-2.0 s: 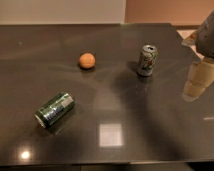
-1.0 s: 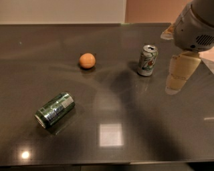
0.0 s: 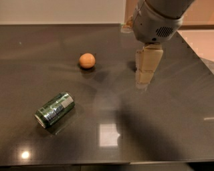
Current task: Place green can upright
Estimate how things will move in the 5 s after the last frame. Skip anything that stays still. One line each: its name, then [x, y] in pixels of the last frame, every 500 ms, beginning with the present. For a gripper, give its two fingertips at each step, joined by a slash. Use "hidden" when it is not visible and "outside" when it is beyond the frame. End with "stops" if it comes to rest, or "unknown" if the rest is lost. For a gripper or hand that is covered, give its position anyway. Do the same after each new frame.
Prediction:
robot gripper: [141, 87]/[122, 30] [133, 94]/[109, 37] [128, 103]/[98, 44] [123, 110]/[89, 53] [115, 114]/[80, 62] [107, 112]/[74, 66] [99, 111]/[68, 69] [95, 112]/[65, 73] [92, 112]/[63, 74] [89, 111]/[61, 74] [89, 110]/[61, 73]

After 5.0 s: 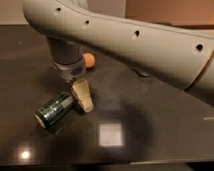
green can: [55, 110] [55, 110] [55, 110] [55, 110] [55, 110] [55, 109] [56, 108] [58, 100] [60, 90] [63, 81] [71, 75]
robot gripper: [89, 110]/[61, 73] [83, 116]/[54, 78] [78, 121]/[48, 82] [72, 127]/[43, 89] [67, 131]/[39, 93] [62, 129]/[39, 97] [57, 121]/[44, 103] [59, 113]/[47, 94] [59, 101]/[48, 83] [61, 91]/[52, 72] [66, 84]/[61, 63]

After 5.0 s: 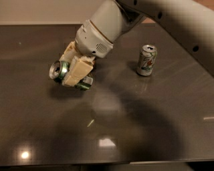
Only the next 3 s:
green can: [71, 75] [85, 74] [98, 76] [102, 80] [106, 83] [108, 85] [108, 85]
robot gripper: [66, 84]/[61, 63] [79, 81]/[76, 62] [93, 82]/[92, 63] [97, 84]/[96, 66] [101, 87]/[101, 70] [104, 88]/[104, 72] [103, 87]/[104, 72]

